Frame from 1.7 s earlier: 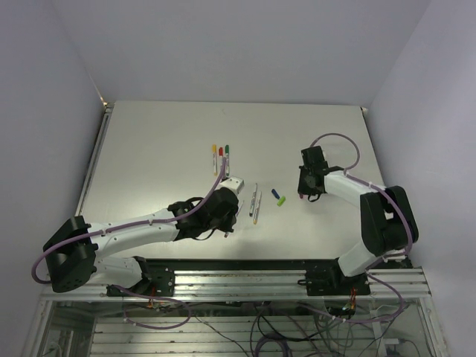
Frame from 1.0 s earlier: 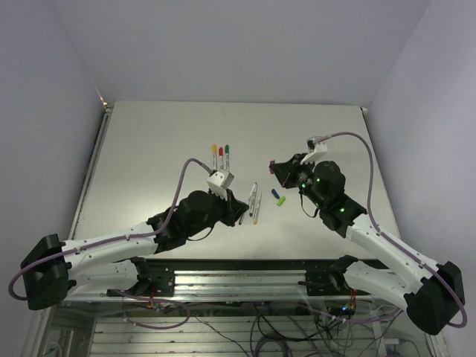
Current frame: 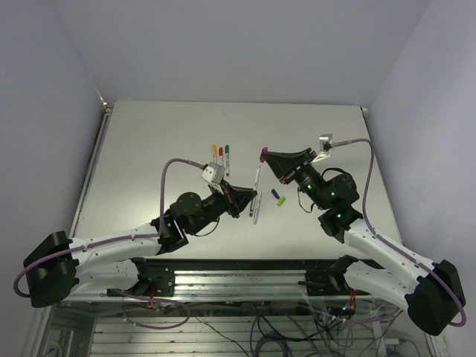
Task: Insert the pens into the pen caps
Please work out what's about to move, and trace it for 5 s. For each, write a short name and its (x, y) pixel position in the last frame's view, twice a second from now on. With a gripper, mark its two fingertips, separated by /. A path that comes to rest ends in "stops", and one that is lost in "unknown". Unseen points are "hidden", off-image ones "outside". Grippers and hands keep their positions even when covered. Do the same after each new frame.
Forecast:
white pen with magenta end: (255, 188) (255, 188) (255, 188) (252, 188) (249, 189) (247, 190) (245, 190) (237, 189) (233, 171) (234, 162) (234, 162)
magenta pen cap: (263, 155) (261, 156) (260, 158) (256, 164) (251, 169) (249, 171) (246, 171) (237, 170) (232, 153) hidden hidden
robot's left gripper: (255, 191)/(255, 191) (255, 190)/(255, 190) (255, 190)/(255, 190) (254, 189)/(254, 189) (249, 190)/(249, 190) (247, 188)/(247, 188) (244, 191)/(244, 191) (235, 186)/(235, 186) (234, 173)/(234, 173) (241, 158)/(241, 158) (236, 161)/(236, 161)
robot's right gripper: (264, 153)/(265, 152) (263, 154)/(264, 153) (261, 156)/(262, 155) (257, 161)/(258, 160) (249, 169)/(250, 168) (249, 171)/(249, 170) (246, 175)/(247, 174) (251, 162)/(257, 161) (275, 166)/(283, 165) (286, 176)/(294, 176) (287, 179)/(296, 179)

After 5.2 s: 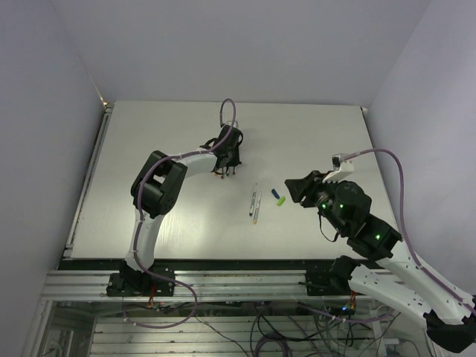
white pen with blue end: (254, 200) (254, 200) (254, 200) (254, 200) (254, 200) (254, 200) (254, 200) (253, 200) (251, 199) (249, 200) (245, 209)
robot's left gripper: (236, 161)/(236, 161) (234, 162)/(238, 162) (233, 153)/(239, 153) (232, 168)/(239, 169) (240, 191)/(246, 193) (242, 201)/(248, 204) (249, 200)/(255, 202) (250, 199)/(256, 201) (249, 200)/(252, 201) (249, 202)/(250, 202) (245, 213)/(246, 213)
robot's right gripper: (287, 180)/(295, 180) (285, 183)/(293, 183) (284, 182)/(293, 182) (291, 174)/(308, 178) (307, 166)/(319, 171) (305, 177)/(315, 181) (303, 180)/(312, 184) (302, 182)/(311, 186) (300, 182)/(309, 185) (296, 175)/(303, 177) (285, 188)/(292, 188)

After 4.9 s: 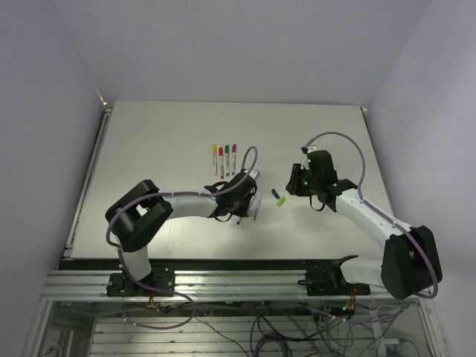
white pen with blue end: (245, 209) (239, 213) (233, 215) (233, 214) (233, 211) (239, 203) (254, 189) stops
blue pen cap: (275, 193) (275, 193) hidden (275, 193) (273, 190) (270, 175) (264, 157) (263, 154) (263, 153) (261, 155) (259, 159)
robot's left gripper: (246, 212)/(247, 212) (239, 214)/(239, 214) (233, 217)/(233, 217) (233, 216)/(233, 216) (232, 214)/(232, 215) (237, 208)/(238, 208) (254, 191)/(254, 191) stops
robot's right gripper: (286, 187)/(292, 188) (277, 190)/(284, 188) (271, 193)/(278, 191) (270, 191)/(277, 190) (272, 191)/(274, 190) (267, 166)/(268, 166) (265, 151)/(266, 151) (265, 148)/(266, 148) (266, 147)/(267, 147) (263, 149)/(264, 149) (262, 153)/(263, 153)

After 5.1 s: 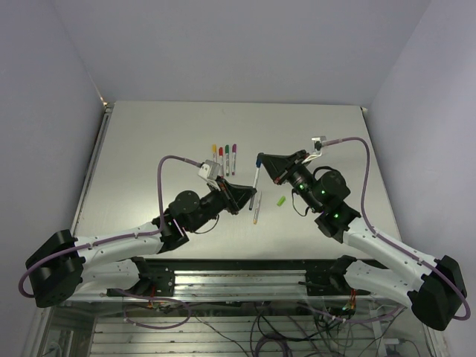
white pen with blue end: (254, 186) (253, 188) (255, 188) (252, 190) (248, 175) (247, 170) (246, 159) stops
blue pen cap: (259, 160) (254, 168) (257, 170) (256, 172) (249, 157) (247, 153) hidden hidden hidden hidden (245, 146)
robot's left gripper: (255, 189)/(255, 189) (253, 188)/(254, 188) (255, 186)/(256, 186) (252, 187)/(253, 187) (249, 177)/(250, 177) (247, 172)/(247, 172) (247, 159)/(248, 159) (244, 158)/(244, 158) (241, 158)/(246, 158) (241, 149)/(247, 149) (242, 178)/(248, 179)
robot's right gripper: (261, 155)/(261, 155) (255, 164)/(256, 164) (258, 167)/(258, 166) (256, 170)/(257, 170) (251, 168)/(258, 167) (284, 158)/(294, 159) (296, 172)/(306, 174) (295, 176)/(304, 178) (293, 178)/(303, 180) (293, 176)/(306, 179) (295, 176)/(309, 183)

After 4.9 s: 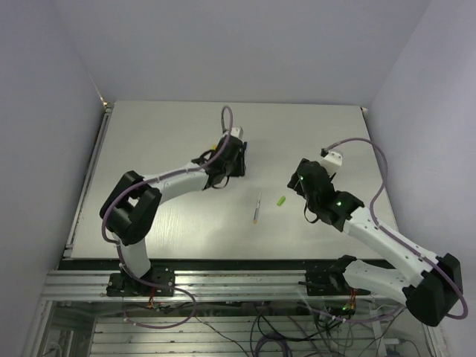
white pen with yellowish end: (257, 208) (257, 208) (257, 208) (257, 208) (257, 208) (255, 207) (254, 207) (240, 221) (235, 224) stops
robot's left gripper: (240, 169)/(246, 170) (246, 206)/(253, 208) (251, 203)/(261, 207) (253, 203)/(263, 207) (255, 205)/(259, 207) (253, 207)/(257, 210) (255, 209)/(255, 209) (240, 221)/(240, 221) (235, 222)/(235, 222) stops
robot's right gripper: (294, 175)/(309, 181) (289, 192)/(301, 196) (286, 194)/(297, 198) (287, 194)/(297, 199) (287, 196)/(298, 201) (288, 196)/(297, 200) (287, 198)/(296, 202) (282, 198)/(291, 202) (279, 197)/(286, 200) (278, 197)/(285, 200) (276, 200)/(281, 201)

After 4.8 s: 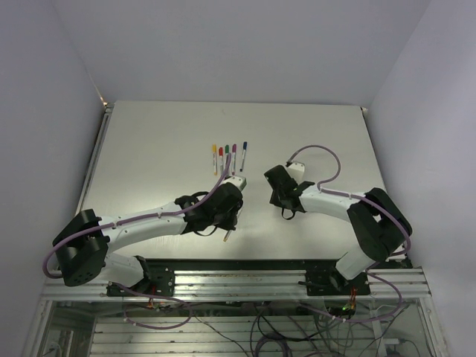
white pen with yellowish end: (234, 225) (234, 225) (251, 228) (258, 220) (264, 212) (265, 208) (265, 207) (265, 207) (264, 206) stops
lime green pen cap: hidden hidden hidden (280, 175) (275, 171) (272, 172) (269, 176) (268, 177) (269, 176) (266, 178) (265, 180)
robot's left gripper: (235, 222)/(235, 222) (235, 223)/(235, 223) (252, 226)/(252, 226) (262, 219)/(262, 219) (267, 209)/(267, 209) (267, 207)/(267, 207) (267, 205)/(267, 205) (266, 204)/(266, 204) (265, 204)/(265, 204) stops
robot's right gripper: (275, 200)/(282, 202) (276, 198)/(278, 198) (276, 186)/(278, 186) (281, 173)/(283, 173) (275, 168)/(275, 168) (273, 169)/(274, 169) (270, 173)/(270, 173) (269, 174)/(269, 174) (270, 173)/(271, 173) (267, 175)/(268, 174) (265, 177)/(266, 177)

